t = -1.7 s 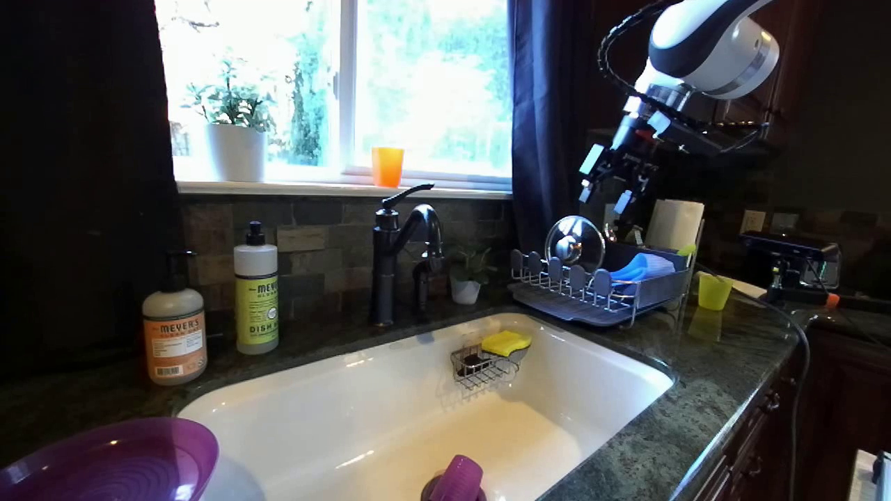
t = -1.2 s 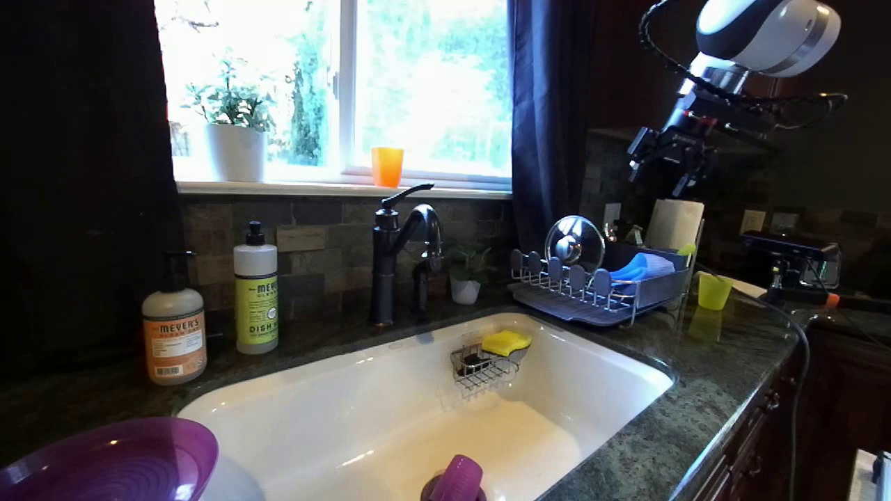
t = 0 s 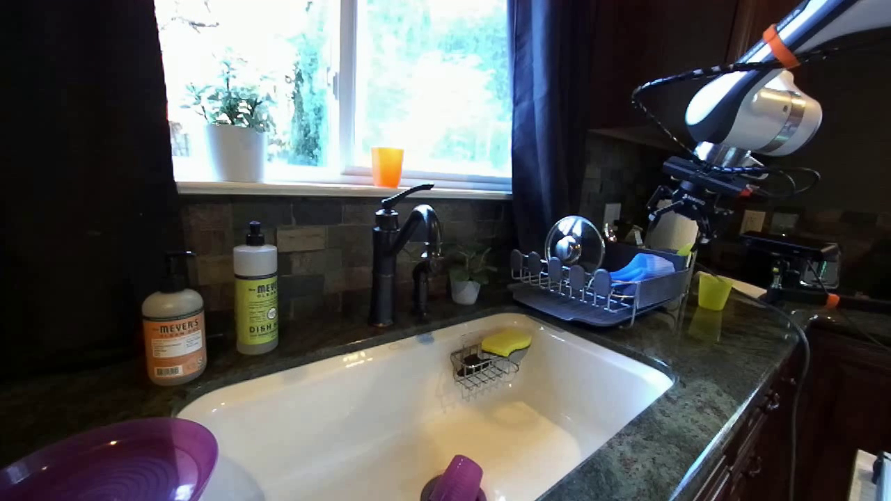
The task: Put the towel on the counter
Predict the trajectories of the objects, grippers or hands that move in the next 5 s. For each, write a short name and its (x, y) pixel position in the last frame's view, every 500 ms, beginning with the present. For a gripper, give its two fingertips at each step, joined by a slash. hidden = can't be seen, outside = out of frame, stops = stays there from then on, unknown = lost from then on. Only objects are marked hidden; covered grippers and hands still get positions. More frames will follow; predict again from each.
blue towel: (639, 271) (639, 271) (639, 271) (638, 270) (635, 268) (652, 283) (671, 302) (686, 325) (702, 348) (703, 337) (703, 337)
gripper: (691, 250)/(652, 232) (679, 265)/(641, 248) (672, 270)/(640, 256) (657, 267)/(647, 263) (650, 263)/(649, 263) (665, 254)/(664, 253) (691, 291)/(690, 290) (708, 320)/(707, 320) (725, 340)/(708, 335) (748, 307)/(701, 296) (782, 261)/(721, 250)

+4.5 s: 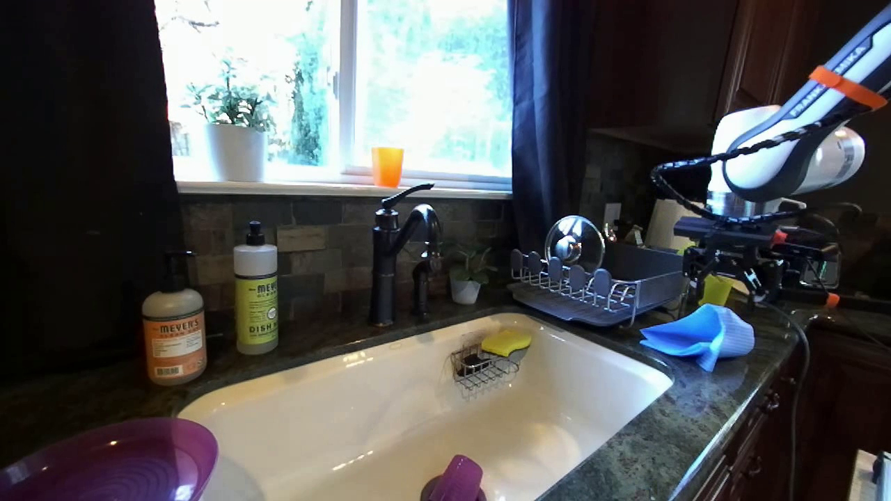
gripper: (745, 311)/(700, 300) (781, 263)/(720, 252) (786, 254)/(723, 242) (781, 267)/(720, 255) (771, 294)/(714, 280) (762, 314)/(708, 299) (739, 316)/(694, 300) (717, 329)/(700, 323) (720, 327)/(705, 323) (736, 304)/(690, 290) (728, 321)/(678, 303)

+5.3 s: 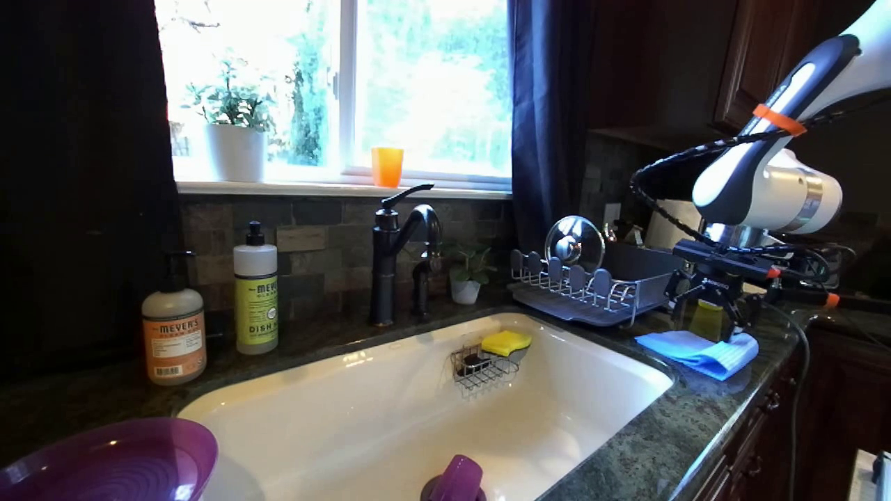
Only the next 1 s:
gripper: (724, 340)/(675, 321) (727, 363)/(676, 345) (730, 359)/(678, 347)

